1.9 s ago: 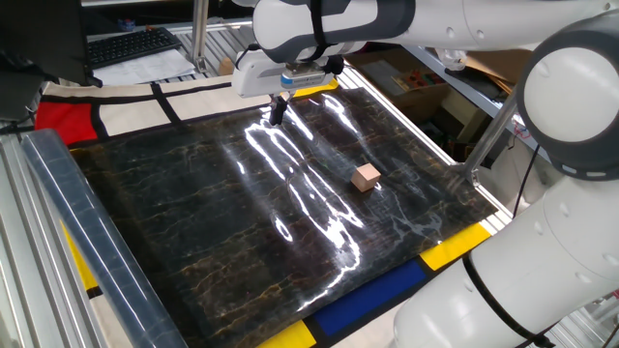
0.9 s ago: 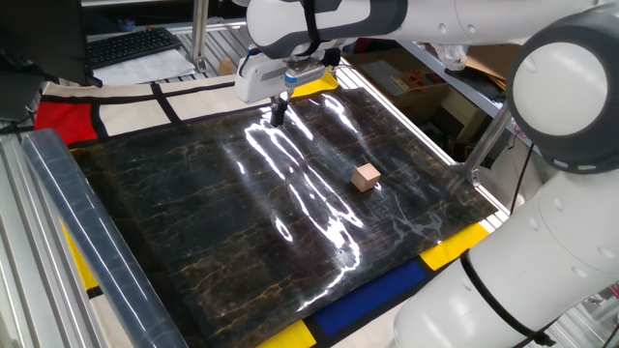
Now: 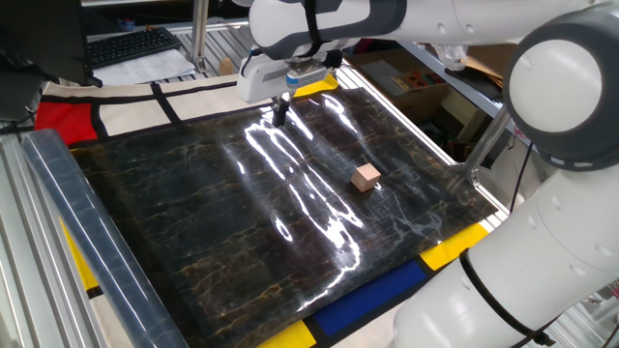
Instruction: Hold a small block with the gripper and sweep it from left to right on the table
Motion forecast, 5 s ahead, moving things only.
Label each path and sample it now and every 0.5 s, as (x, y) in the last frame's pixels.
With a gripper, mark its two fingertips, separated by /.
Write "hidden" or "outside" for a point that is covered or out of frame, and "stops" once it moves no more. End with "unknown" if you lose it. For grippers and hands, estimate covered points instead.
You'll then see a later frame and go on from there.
gripper: (278, 125)/(278, 125) (279, 125)/(279, 125) (279, 126)/(279, 126) (285, 126)/(285, 126) (289, 127)/(289, 127) (289, 131)/(289, 131) stops

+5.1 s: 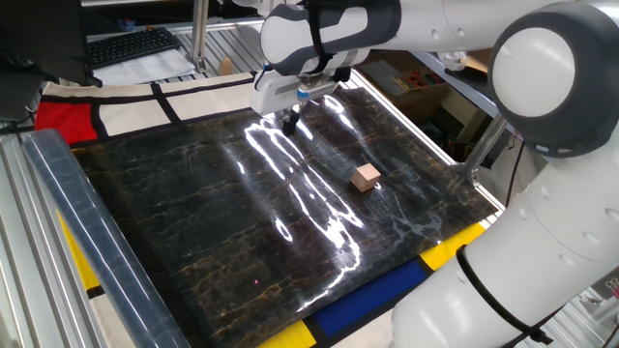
gripper: (288, 135)/(288, 135) (288, 135)/(288, 135) (289, 138)/(289, 138) (300, 144)/(300, 144) (310, 150)/(310, 150) (318, 152)/(318, 152) stops

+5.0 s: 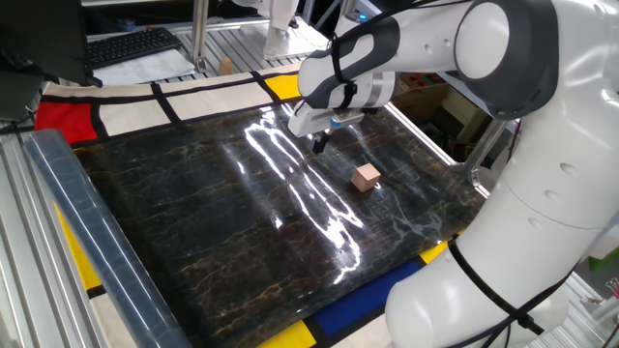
gripper: (317, 152)/(317, 152) (317, 152)/(317, 152) (319, 153)/(319, 153) (337, 154)/(337, 154) (364, 164)/(364, 164) (373, 169)/(373, 169) stops

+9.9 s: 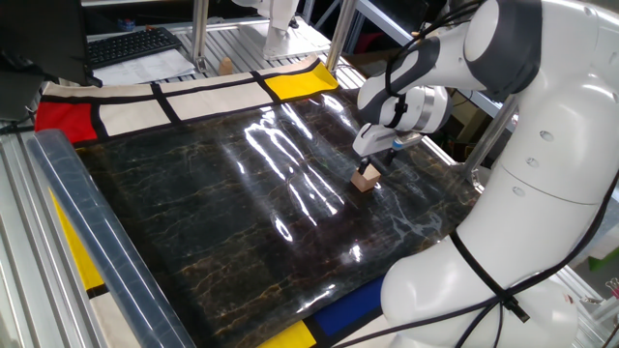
gripper: (373, 170)/(373, 170) (383, 165)/(362, 174) (382, 165)/(361, 175) (382, 165)/(361, 175) (382, 165)/(361, 175) (382, 166)/(361, 176) (382, 166)/(361, 176) (382, 167)/(360, 177) (377, 169)/(356, 179) stops

